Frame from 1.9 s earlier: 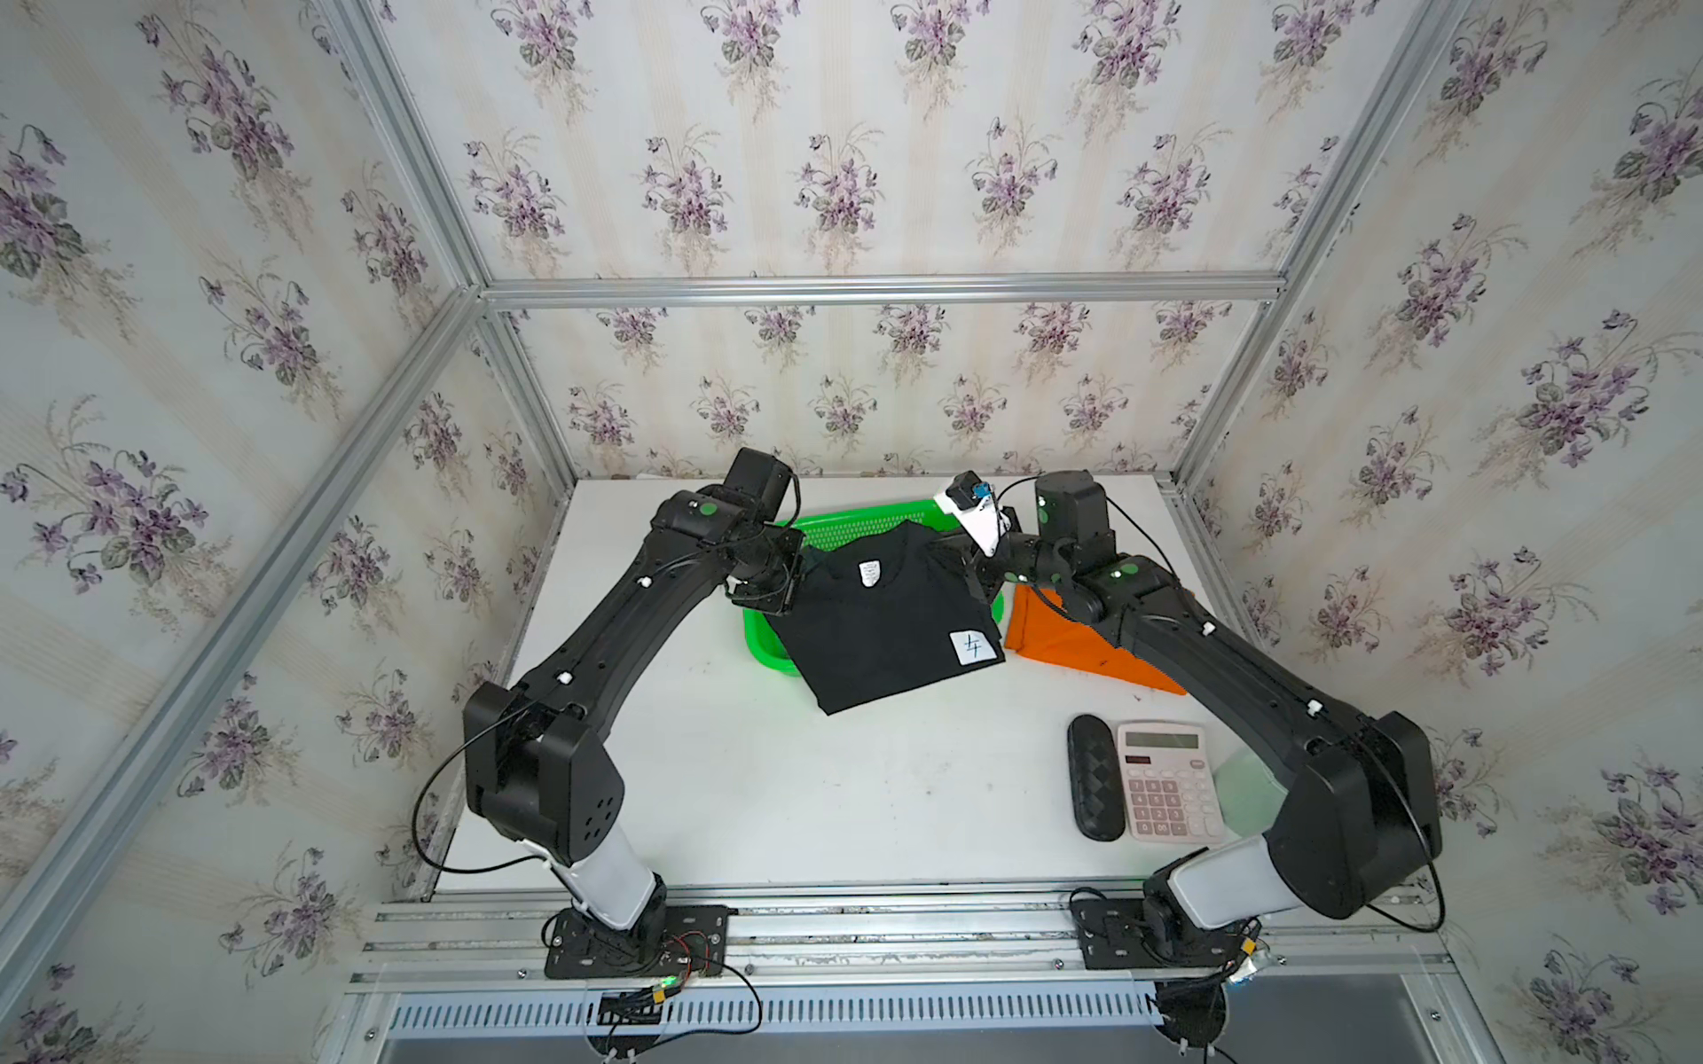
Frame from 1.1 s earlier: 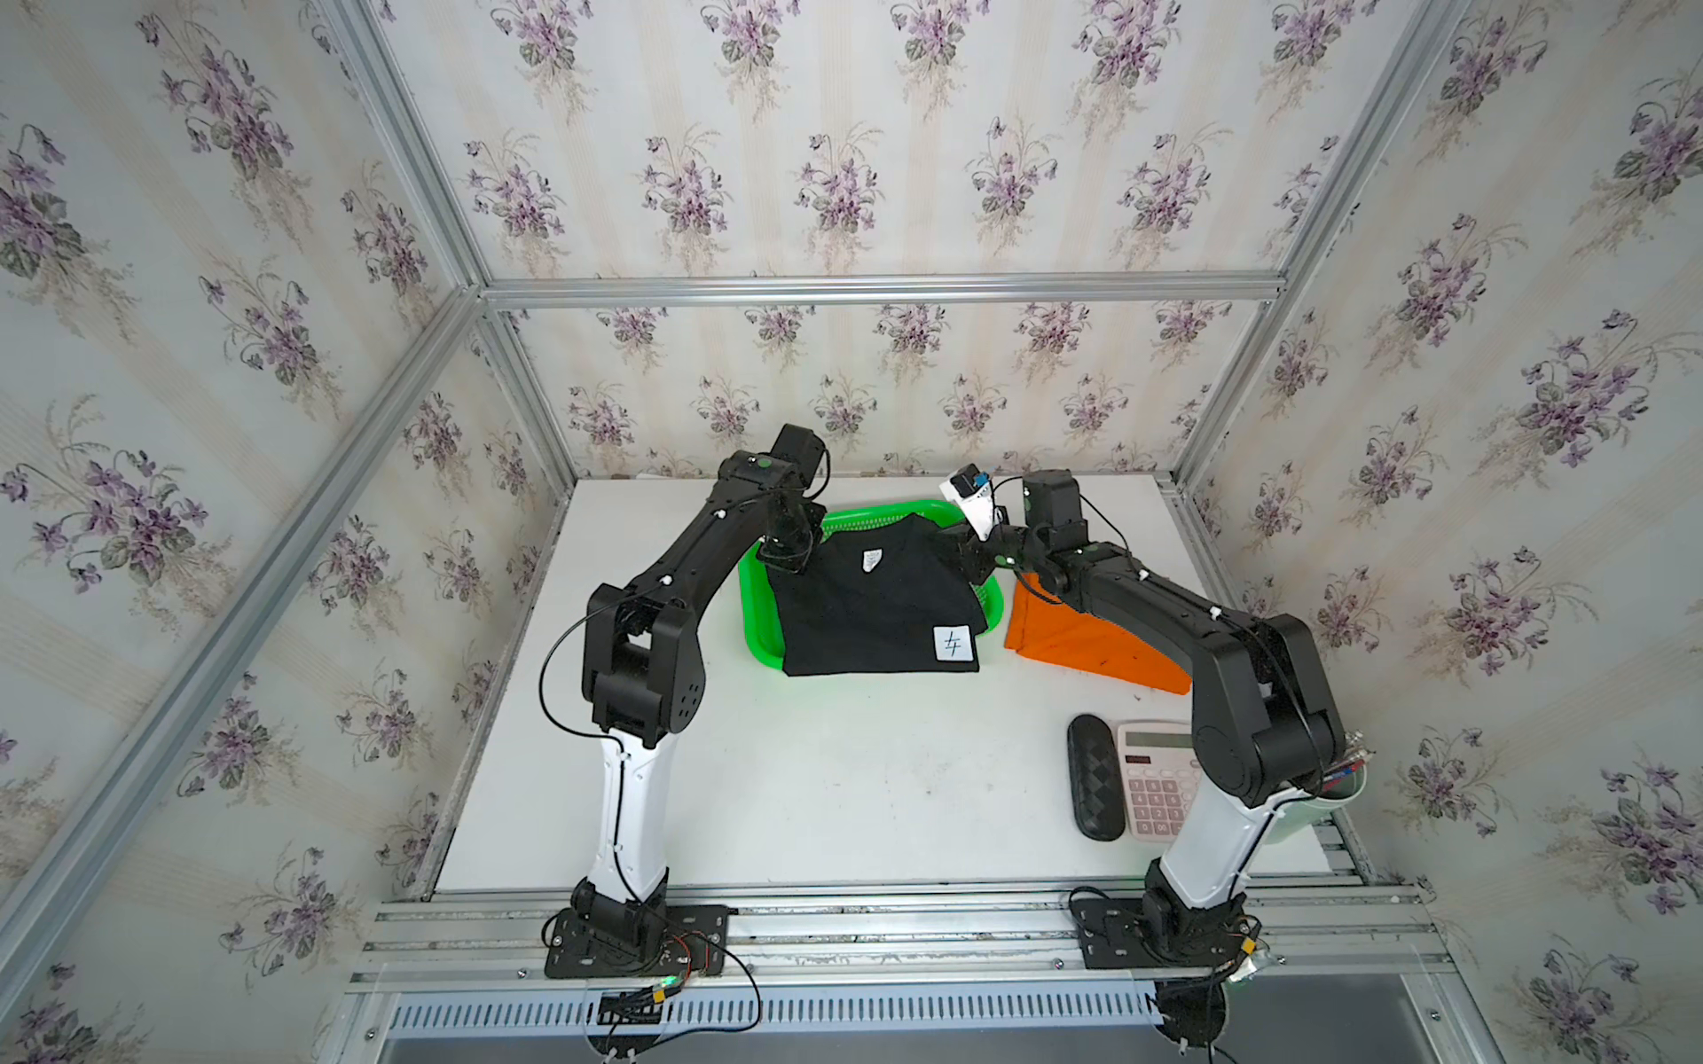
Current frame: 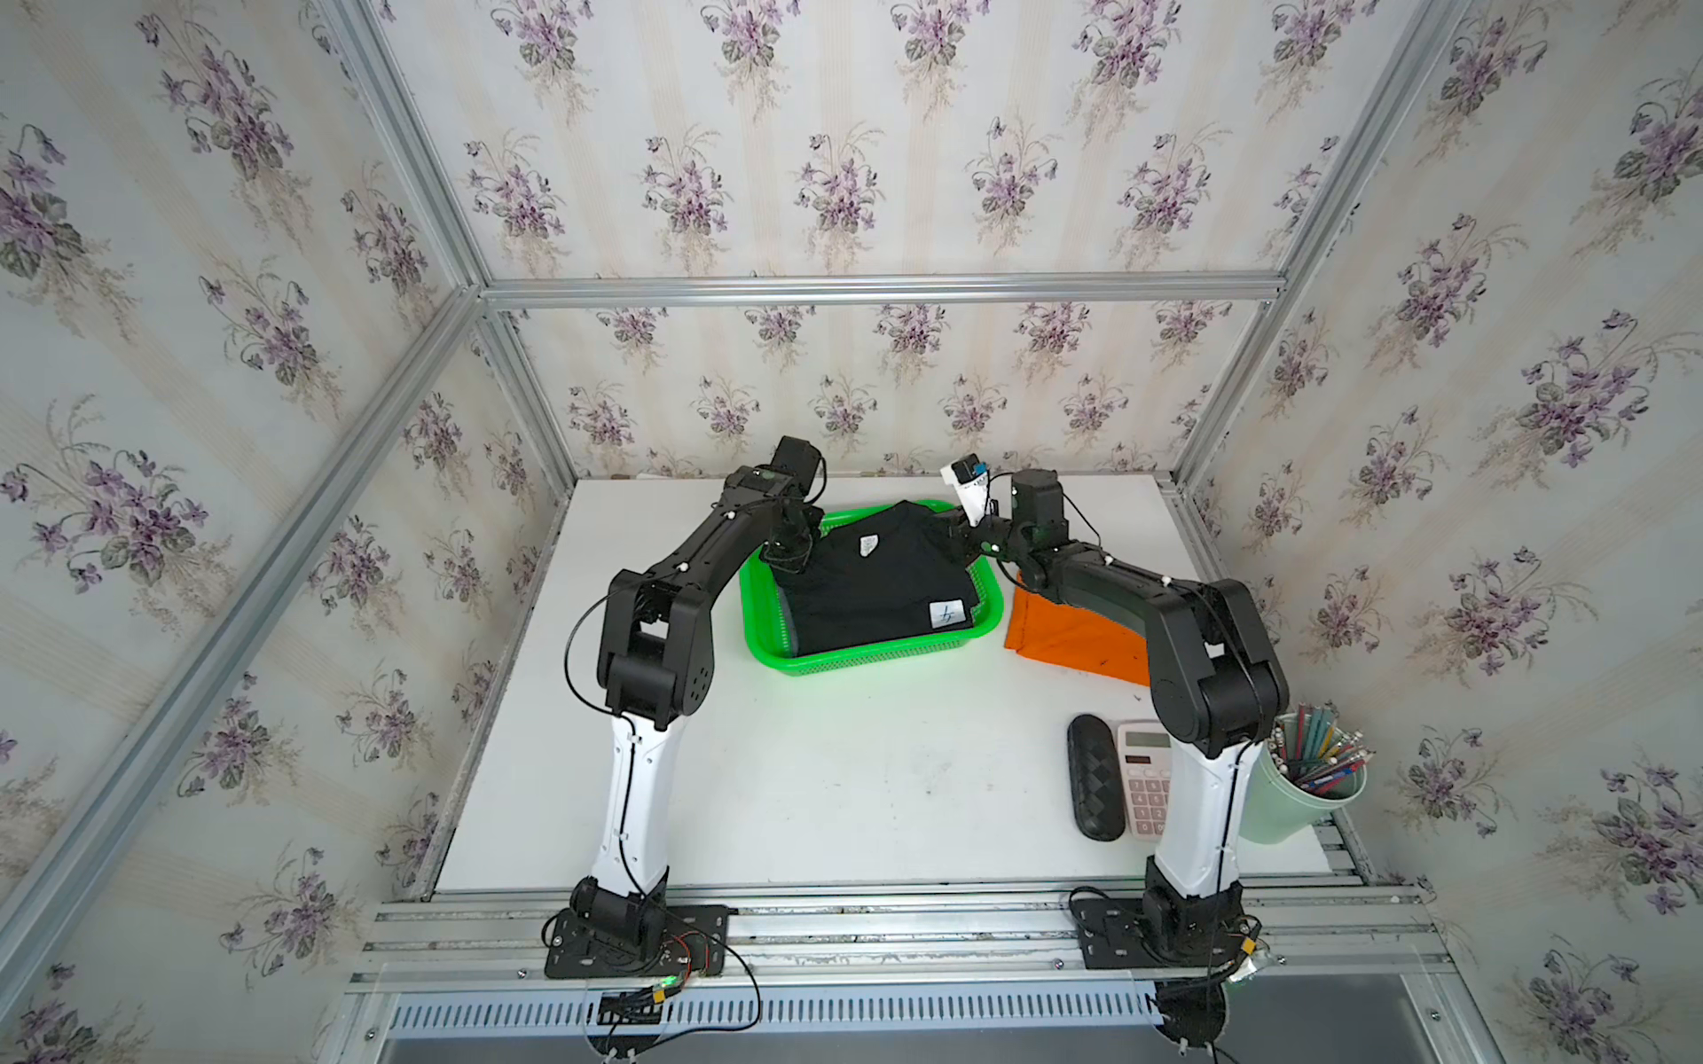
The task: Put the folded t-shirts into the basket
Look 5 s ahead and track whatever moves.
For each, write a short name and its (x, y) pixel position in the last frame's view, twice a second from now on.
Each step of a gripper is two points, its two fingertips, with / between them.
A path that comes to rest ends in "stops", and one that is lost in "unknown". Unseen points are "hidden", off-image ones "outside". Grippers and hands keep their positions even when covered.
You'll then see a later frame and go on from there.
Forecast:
black folded t-shirt: (876, 580) (870, 583) (865, 583) (865, 583) (865, 583) (873, 583) (873, 583) (877, 591) (881, 593) (865, 589) (842, 572)
robot's left gripper: (803, 554)/(804, 551) (799, 552)/(801, 547) (746, 531)/(784, 483) (710, 542)/(768, 518) (697, 595)/(753, 573) (703, 631)/(756, 604) (703, 628)/(757, 602) (709, 625)/(764, 600) (723, 609)/(783, 590) (696, 587)/(760, 570) (689, 588)/(754, 572)
robot's right gripper: (923, 521)/(926, 519) (926, 528)/(941, 521) (952, 504)/(972, 496) (917, 553)/(936, 548) (933, 597)/(957, 593) (945, 601)/(969, 596) (938, 592)/(940, 592) (946, 621)/(953, 620) (956, 568)/(981, 564) (982, 594)/(994, 594) (939, 549)/(960, 548)

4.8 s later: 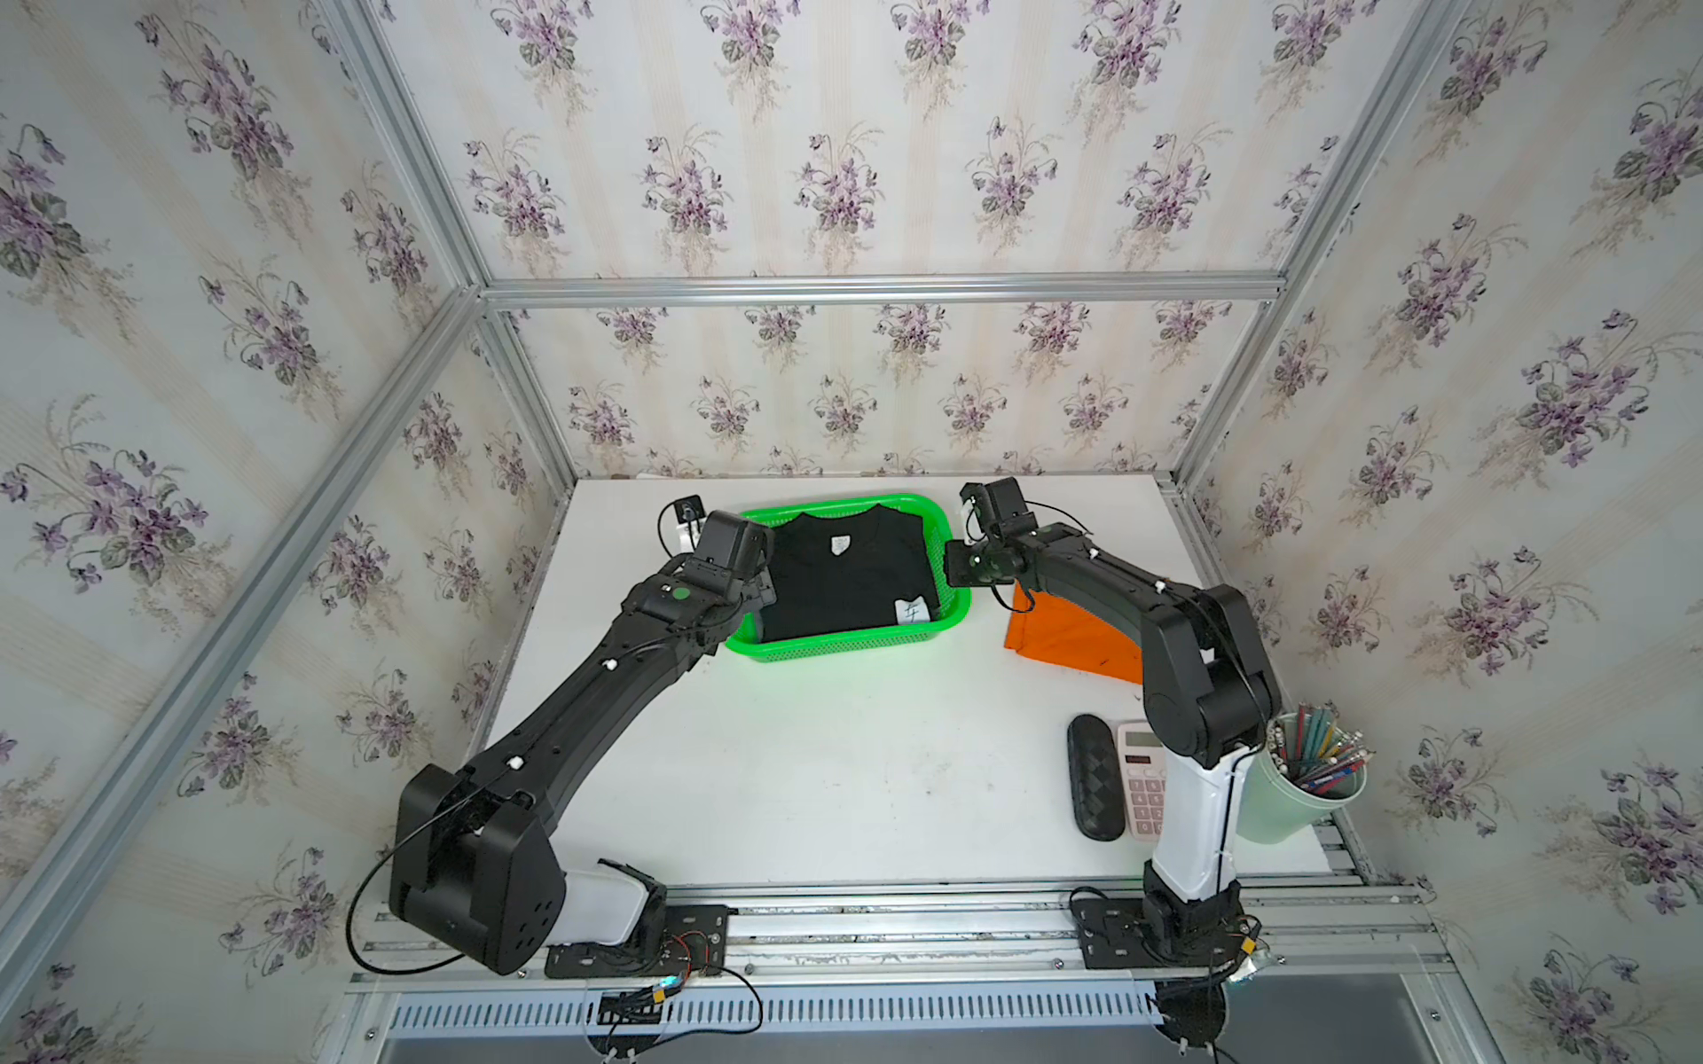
orange folded t-shirt: (1102, 625) (1102, 625) (1102, 625) (1086, 632) (1031, 671) (987, 705) (987, 705) (937, 734) (931, 749) stops
robot's left gripper: (682, 590)/(747, 571) (728, 586)/(792, 578) (773, 569)/(837, 579) (746, 570)/(812, 577) (780, 615)/(839, 623) (788, 700)/(842, 706) (783, 707)/(838, 705) (785, 709)/(838, 705) (794, 788)/(840, 783) (810, 758)/(856, 759) (833, 772)/(846, 773)
robot's right gripper: (948, 567)/(956, 567) (979, 549)/(1041, 546) (1028, 586)/(1073, 596) (1029, 624)/(1037, 626) (988, 711)/(994, 712) (913, 811)/(920, 808) (950, 726)/(963, 721) (910, 782)/(918, 776) (882, 814)/(892, 803) (918, 698)/(945, 687) (938, 678)/(968, 671)

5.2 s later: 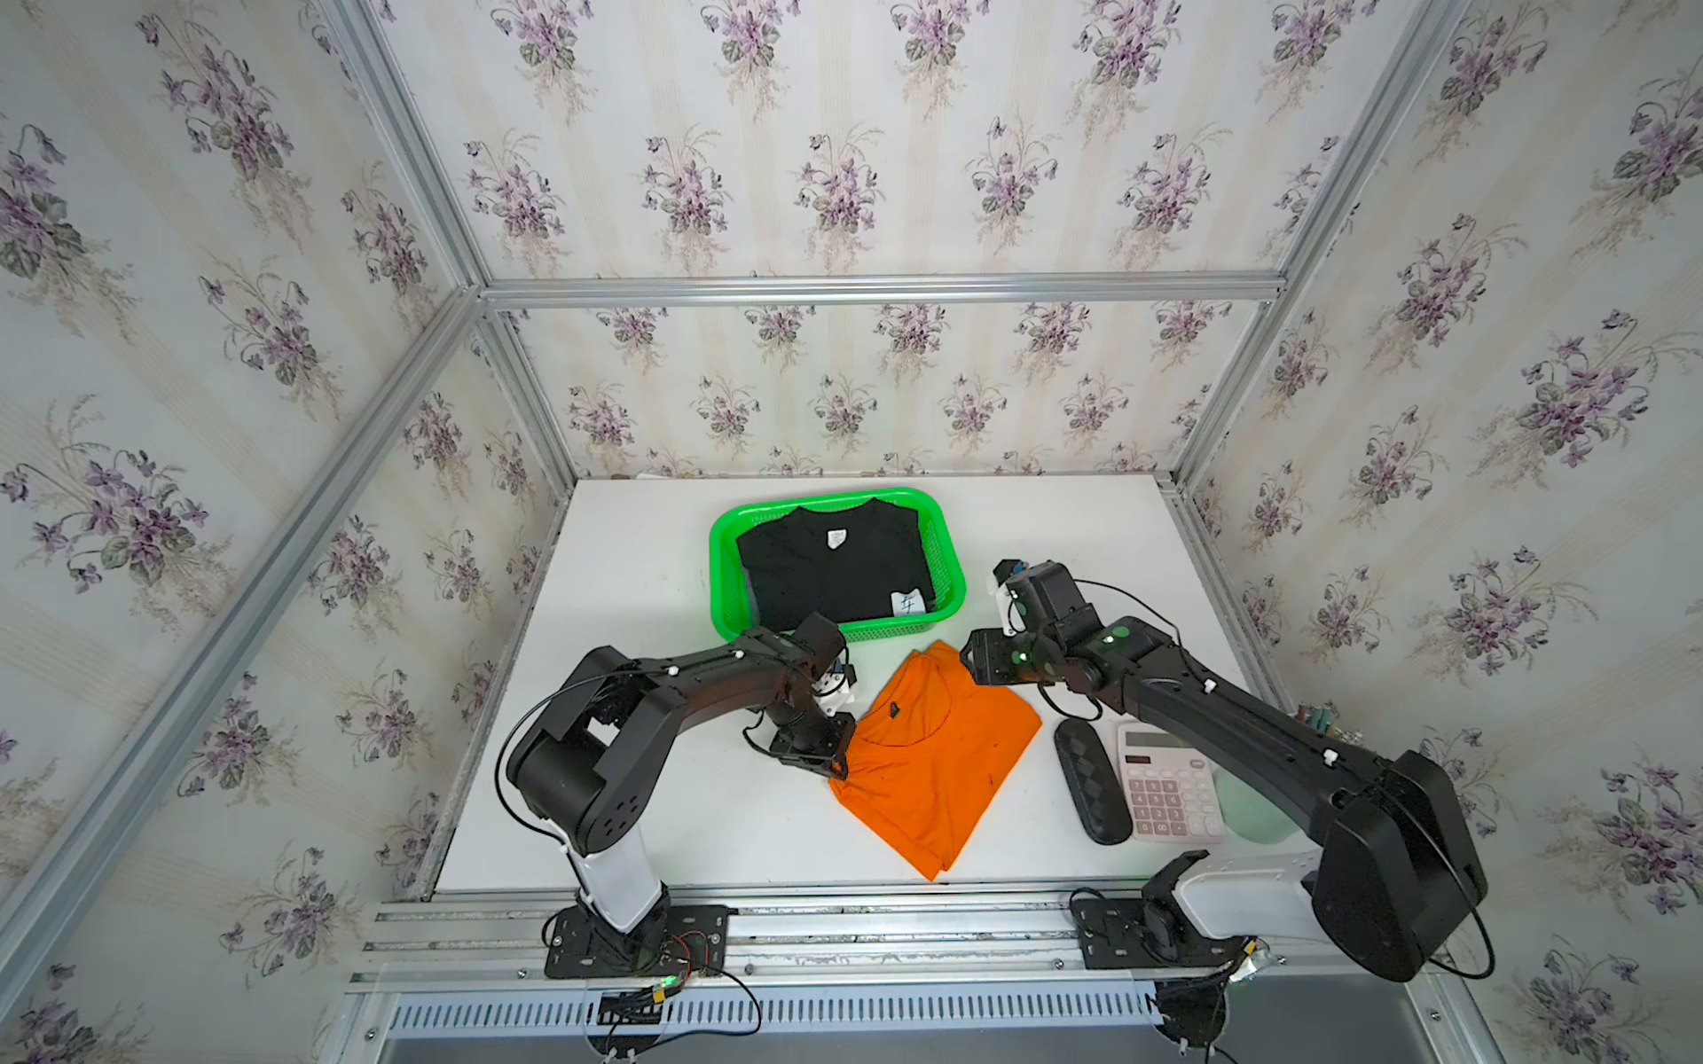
orange folded t-shirt: (934, 755) (937, 767) (921, 788) (915, 796) (913, 798) (917, 804) (905, 777) (863, 676) (856, 614) (865, 609) (865, 597)
robot's left gripper: (841, 776)/(845, 777) (859, 791)/(862, 795) (832, 806)/(836, 809) (820, 819)/(824, 821) (818, 822)/(822, 824) (823, 816)/(827, 818) (836, 785)/(840, 789) (786, 645)/(790, 649) (771, 577)/(775, 581) (787, 561)/(790, 564) (792, 560)/(795, 563)
robot's right gripper: (961, 657)/(996, 655) (934, 664)/(973, 666) (868, 667)/(911, 662) (857, 687)/(900, 676) (861, 687)/(894, 678) (886, 690)/(897, 687) (915, 670)/(919, 670) (919, 595)/(924, 597) (920, 528)/(923, 530) stops

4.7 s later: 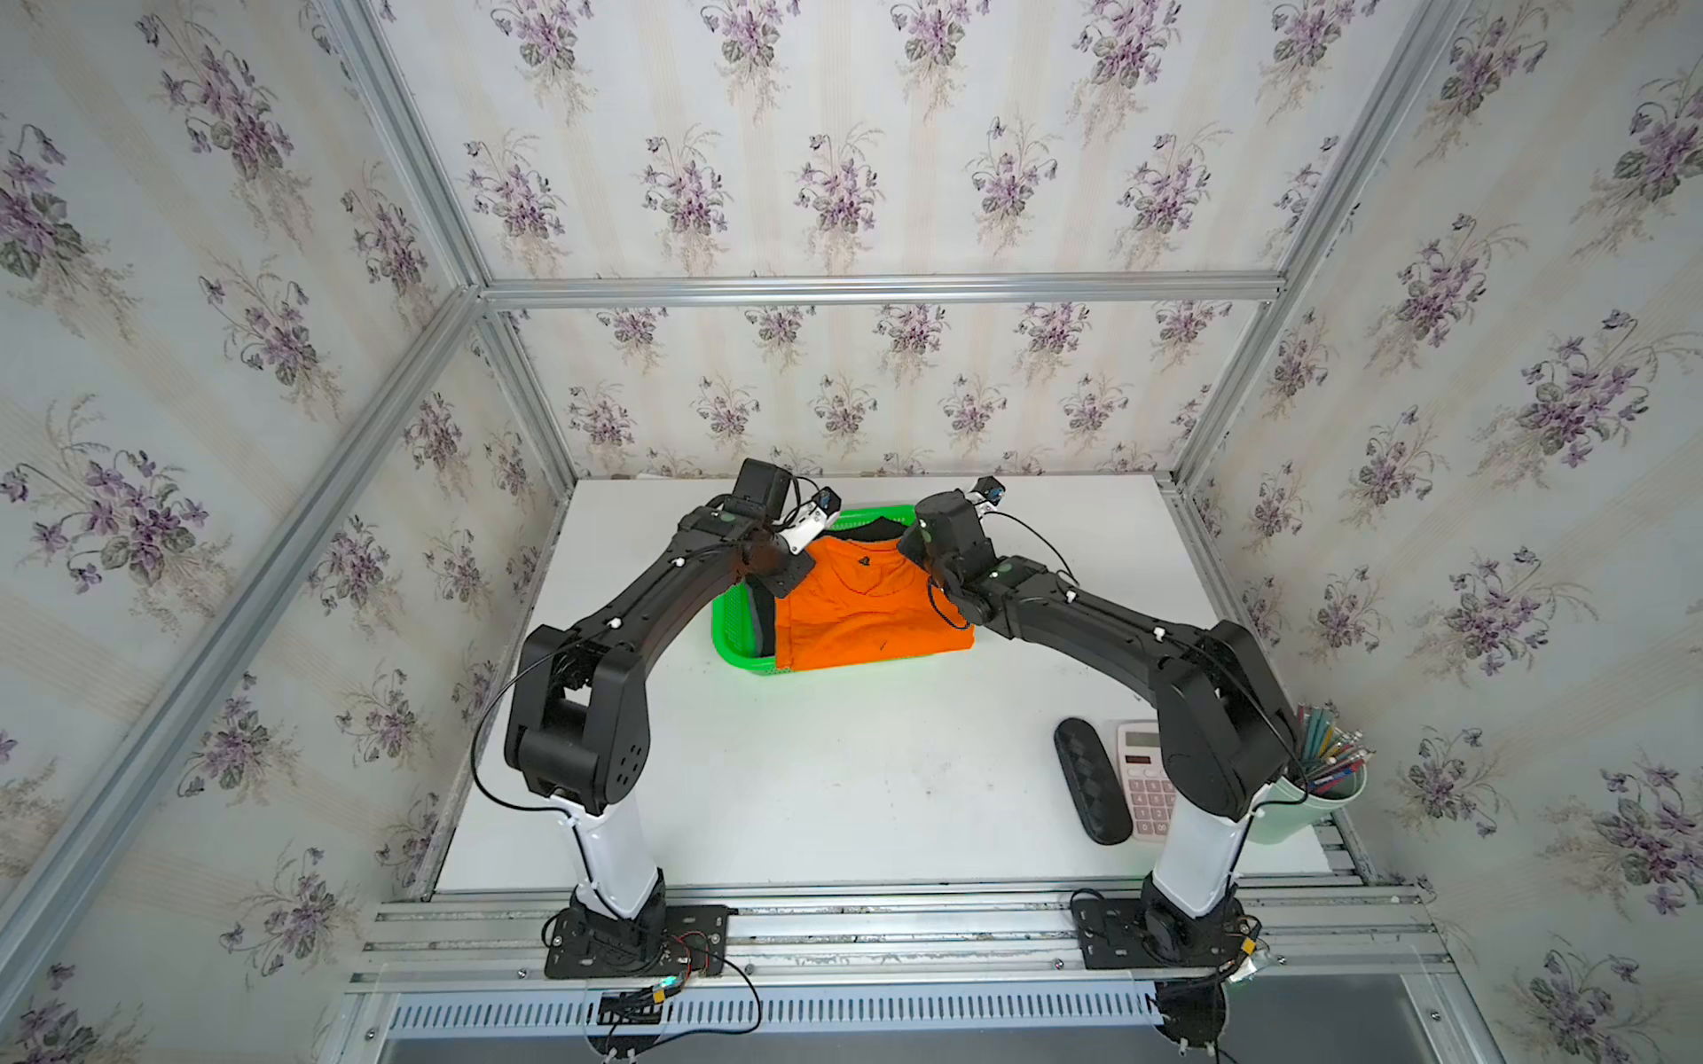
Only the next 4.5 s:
robot's left gripper: (793, 561)/(796, 564) (791, 562)/(793, 565) (773, 555)/(775, 558) (709, 484)/(763, 516) (639, 543)/(712, 546) (641, 645)/(707, 642) (638, 619)/(703, 619) stops
robot's right gripper: (920, 526)/(923, 529) (912, 532)/(915, 535) (901, 507)/(914, 522) (958, 462)/(985, 482) (1056, 550)/(1128, 560) (1077, 638)/(1152, 642) (1088, 594)/(1157, 601) (1082, 608)/(1147, 613) stops

